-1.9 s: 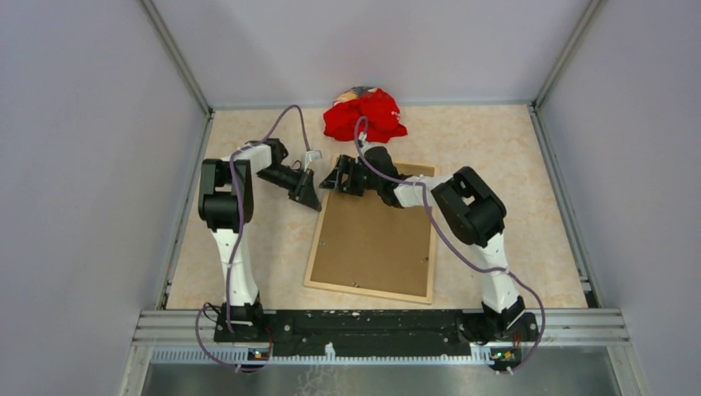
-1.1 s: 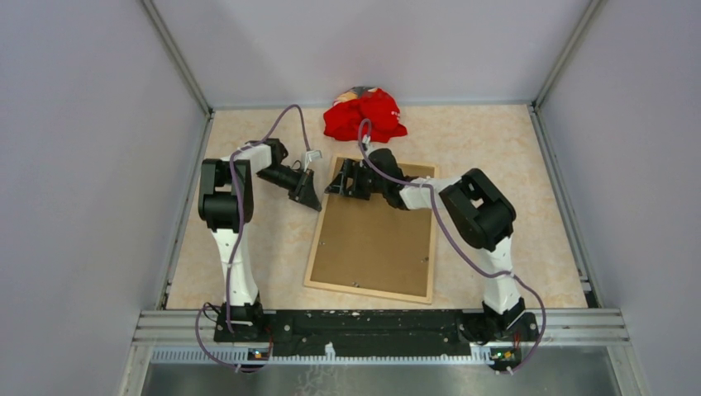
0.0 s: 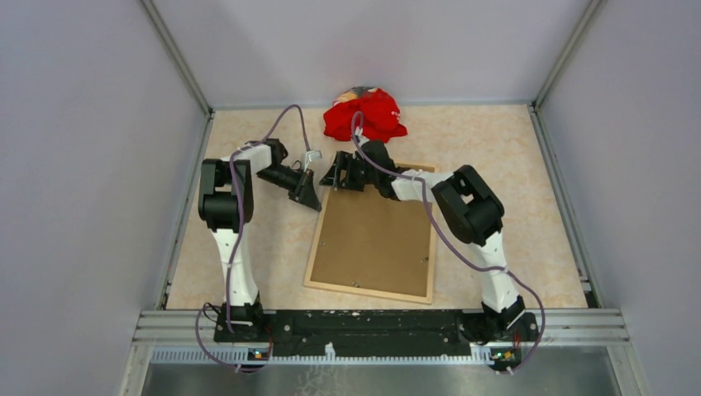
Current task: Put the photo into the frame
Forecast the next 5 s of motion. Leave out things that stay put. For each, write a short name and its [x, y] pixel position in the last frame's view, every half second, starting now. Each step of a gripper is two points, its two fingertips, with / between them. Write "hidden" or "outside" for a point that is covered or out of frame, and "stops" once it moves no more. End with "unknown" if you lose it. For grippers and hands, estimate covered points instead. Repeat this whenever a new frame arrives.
wooden picture frame with photo: [377, 225] [377, 225] [378, 222] [379, 221] [380, 220] [381, 219] [382, 218] stops
robot's left gripper: [322, 209]/[322, 209] [322, 209]/[322, 209] [322, 209]/[322, 209] [323, 209]/[323, 209] [324, 209]/[324, 209] [324, 210]/[324, 210] [326, 204]/[327, 203] [325, 188]/[328, 188] [331, 182]/[332, 182] stops
robot's right gripper: [320, 184]/[336, 186] [320, 185]/[335, 187] [320, 185]/[334, 186] [321, 184]/[334, 186] [320, 181]/[333, 186] [321, 184]/[333, 190] [323, 188]/[336, 194] [330, 186]/[343, 191] [336, 180]/[350, 184] [331, 176]/[344, 181] [330, 177]/[342, 182]

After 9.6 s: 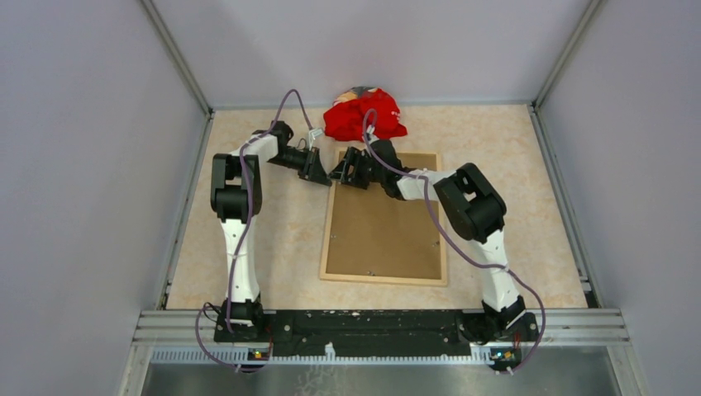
wooden picture frame with photo: [386, 214] [386, 214] [386, 214] [385, 214] [385, 214] [386, 217] [386, 217] [381, 220] [379, 224] [382, 227] [384, 230]
robot's left gripper: [331, 185]/[332, 185] [332, 185]/[332, 185] [332, 185]/[332, 185] [332, 185]/[332, 185] [329, 185]/[330, 185] [313, 195]/[315, 196] [281, 189]/[285, 190] [278, 193]/[281, 194] [272, 189]/[276, 189] [281, 190]/[285, 190] [308, 203]/[311, 204]
robot's right gripper: [328, 178]/[341, 182] [326, 177]/[339, 182] [326, 176]/[339, 182] [325, 175]/[337, 182] [323, 174]/[335, 181] [324, 161]/[342, 165] [323, 169]/[338, 168] [327, 173]/[330, 172] [303, 215]/[305, 212] [311, 254]/[312, 250] [347, 243]/[370, 228]

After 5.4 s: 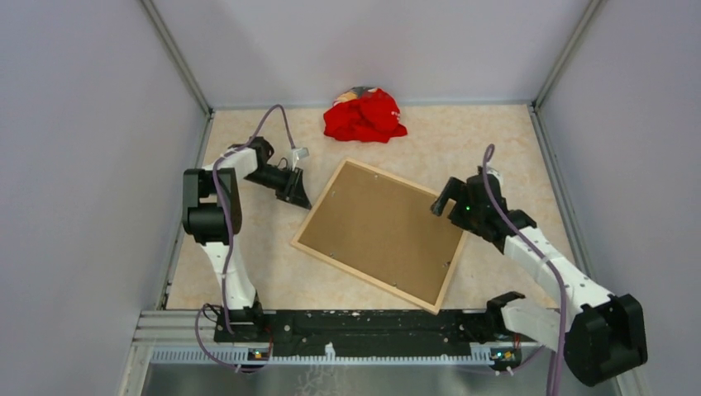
wooden picture frame with photo: [384, 230] [384, 228] [381, 221] stops
robot's left gripper: [310, 206]/[311, 207] [314, 208]/[315, 208] [313, 213]/[313, 213] [294, 197]/[296, 198] [306, 200]/[308, 201] [308, 202]/[308, 202] [309, 204]/[309, 204] [309, 204]/[309, 204] [309, 204]/[309, 204] [309, 204]/[309, 204] [301, 200]/[306, 202]
robot's right gripper: [433, 207]/[460, 221] [449, 220]/[473, 239] [439, 193]/[460, 211] [441, 170]/[463, 187] [360, 166]/[379, 173] [322, 182]/[336, 187] [314, 188]/[327, 193] [310, 189]/[322, 193] [308, 189]/[320, 193] [308, 188]/[320, 193] [333, 211]/[349, 202]

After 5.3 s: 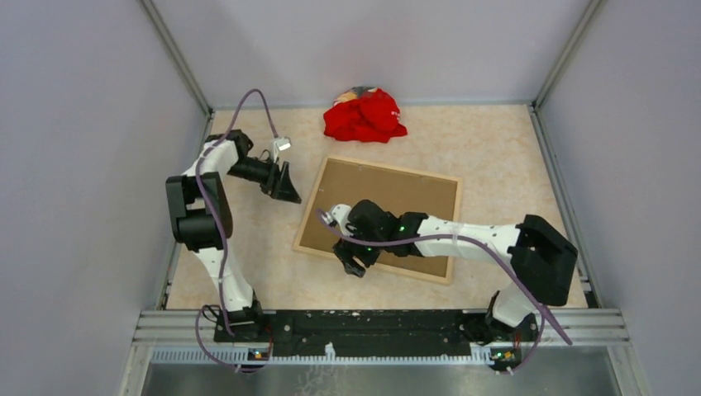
wooden picture frame with photo: [382, 217] [382, 217] [381, 217] [379, 209] [372, 208] [367, 204] [367, 192] [367, 188] [363, 189] [359, 191] [354, 192]
robot's left gripper: [293, 194]/[301, 200] [287, 194]/[296, 205] [284, 197]/[293, 220] [287, 202]/[289, 236] [306, 193]/[299, 222] [311, 198]/[307, 210] [315, 176]/[314, 184] [312, 178]/[311, 186] [309, 178]/[308, 186] [310, 161]/[308, 195] [296, 122]/[309, 159]
robot's right gripper: [347, 268]/[358, 250] [358, 271]/[366, 257] [358, 260]/[358, 259] [345, 234]/[345, 233] [337, 224]/[338, 223] [337, 216]/[338, 215] [346, 196]/[362, 168] [363, 214]/[372, 186] [366, 199]/[370, 190] [378, 189]/[381, 181] [350, 158]/[355, 153]

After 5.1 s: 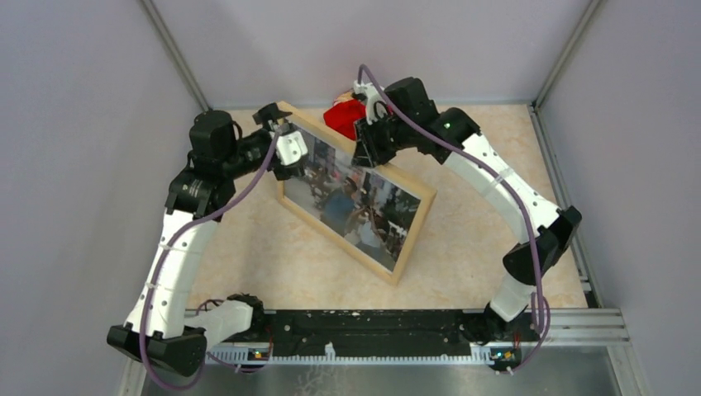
wooden picture frame with photo: [353, 193] [370, 217] [380, 232] [378, 224] [377, 220] stops
robot's left gripper: [291, 115]/[308, 153] [279, 121]/[297, 155] [282, 132]/[300, 159] [282, 142]/[301, 168] [277, 144]/[296, 168] [274, 148]/[294, 170] [275, 176]/[294, 187] [272, 189]/[294, 194] [272, 198]/[296, 207] [271, 190]/[296, 198] [270, 190]/[296, 198]
robot's right gripper: [354, 161]/[359, 158] [405, 189]/[409, 190] [424, 221]/[429, 224] [425, 219]/[430, 223] [423, 209]/[429, 213] [421, 207]/[442, 220] [465, 185]/[493, 200] [492, 194]/[522, 209] [488, 191]/[519, 203] [482, 184]/[514, 192] [481, 186]/[512, 194]

